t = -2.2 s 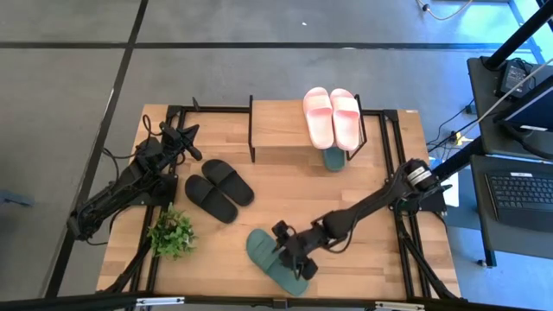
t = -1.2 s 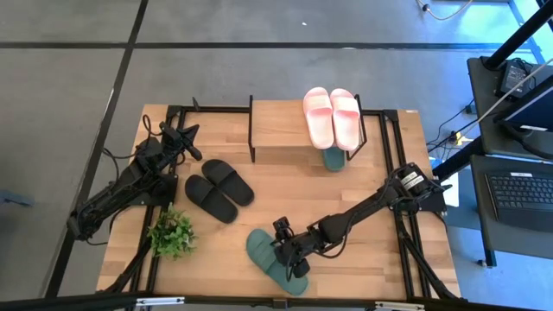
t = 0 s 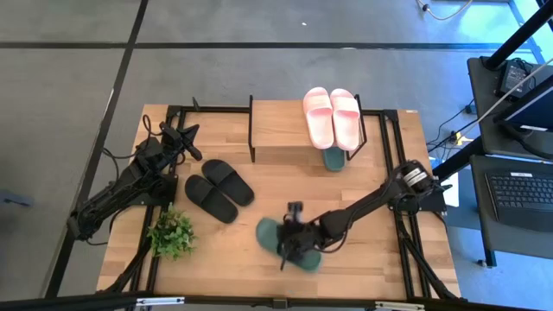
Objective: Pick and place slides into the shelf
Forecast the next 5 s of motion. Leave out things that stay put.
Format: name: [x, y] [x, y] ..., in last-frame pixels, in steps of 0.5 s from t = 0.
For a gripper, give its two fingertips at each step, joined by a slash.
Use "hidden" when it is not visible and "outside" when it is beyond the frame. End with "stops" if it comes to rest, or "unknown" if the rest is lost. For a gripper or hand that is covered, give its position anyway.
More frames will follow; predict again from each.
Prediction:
green slide: [289, 244] [301, 208] [308, 190] [312, 182] stops
robot's right gripper: [278, 228]/[278, 228] [307, 187]/[307, 187] [321, 175]/[321, 175] [322, 166]/[322, 166] [319, 166]/[324, 164] [317, 170]/[326, 164] [313, 170]/[324, 163] [312, 193]/[320, 182] [314, 219]/[313, 205] [312, 217]/[312, 203] [317, 219]/[317, 206]

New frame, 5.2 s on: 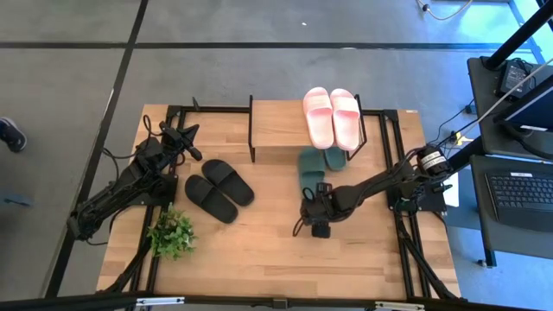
green slide: [312, 178] [312, 178] [311, 177] [311, 173] [310, 166] [310, 159] [310, 151] stops
robot's right gripper: [313, 219]/[315, 205] [309, 217]/[311, 205] [310, 207]/[311, 204] [313, 198]/[313, 197] [314, 191]/[314, 190] [314, 182]/[314, 182] [315, 172]/[315, 171] [315, 172]/[316, 169] [313, 176]/[317, 169] [309, 177]/[312, 169] [291, 179]/[294, 169]

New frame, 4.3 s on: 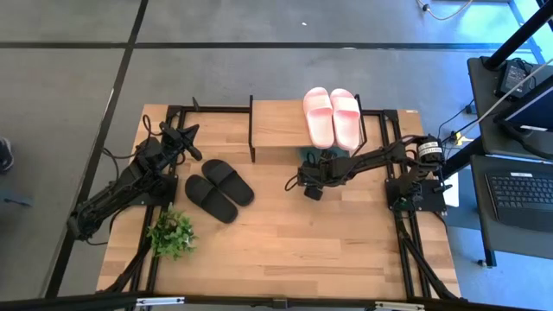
robot's left gripper: [199, 126]/[199, 126] [199, 126]/[199, 126] [199, 126]/[199, 126] [199, 126]/[199, 126] [199, 126]/[199, 126] [199, 125]/[199, 125] [198, 120]/[198, 120] [231, 123]/[231, 123] [251, 133]/[253, 139] [241, 159]/[246, 167] [228, 167]/[233, 174]
robot's right gripper: [313, 177]/[317, 169] [303, 175]/[307, 167] [265, 183]/[267, 173] [253, 183]/[254, 173] [242, 186]/[242, 176] [266, 184]/[266, 173] [313, 175]/[313, 165] [324, 174]/[325, 164] stops

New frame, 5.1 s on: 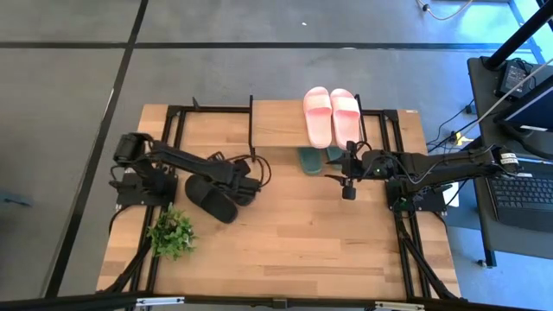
black slide: [229, 182] [225, 181] [220, 180] [220, 181] [233, 179] [257, 183] [277, 182] [282, 174] [286, 166] stops
robot's left gripper: [228, 170]/[233, 178] [218, 169]/[222, 176] [214, 169]/[219, 176] [210, 171]/[212, 174] [224, 170]/[224, 171] [262, 182]/[262, 182] [276, 169]/[276, 169] [284, 159]/[284, 159] [285, 152]/[285, 153] stops

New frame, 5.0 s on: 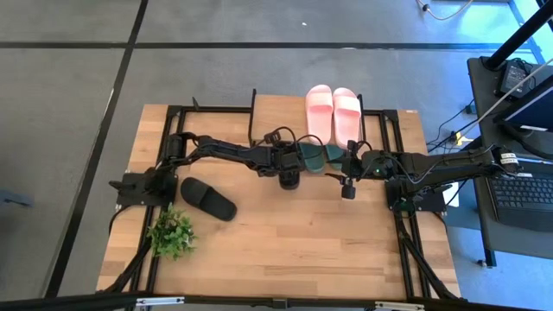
black slide: [287, 162] [287, 162] [287, 162] [287, 162] [287, 162] [287, 162] [287, 162] [286, 161] [285, 154] [285, 147] [285, 143]
robot's left gripper: [286, 149]/[287, 150] [286, 148]/[289, 155] [286, 153]/[290, 162] [291, 190]/[291, 198] [298, 187]/[297, 196] [292, 187]/[292, 197] [290, 184]/[290, 193] [292, 184]/[292, 192] [292, 181]/[292, 182] [292, 166]/[292, 167] [294, 164]/[294, 166]

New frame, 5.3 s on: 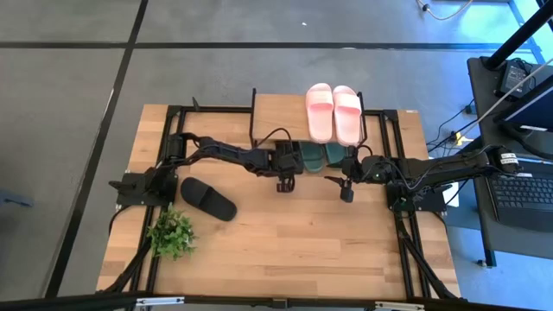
black slide: [208, 199] [208, 199] [208, 199] [208, 199] [207, 199] [204, 203] [203, 204] [202, 206] [203, 206] [216, 200] [247, 185]
robot's left gripper: [294, 166]/[294, 169] [293, 164]/[294, 172] [292, 165]/[293, 174] [247, 167]/[251, 176] [208, 186]/[216, 191] [203, 192]/[211, 198] [197, 194]/[204, 200] [193, 196]/[200, 201] [196, 198]/[203, 203] [213, 194]/[213, 194] [266, 176]/[266, 176]

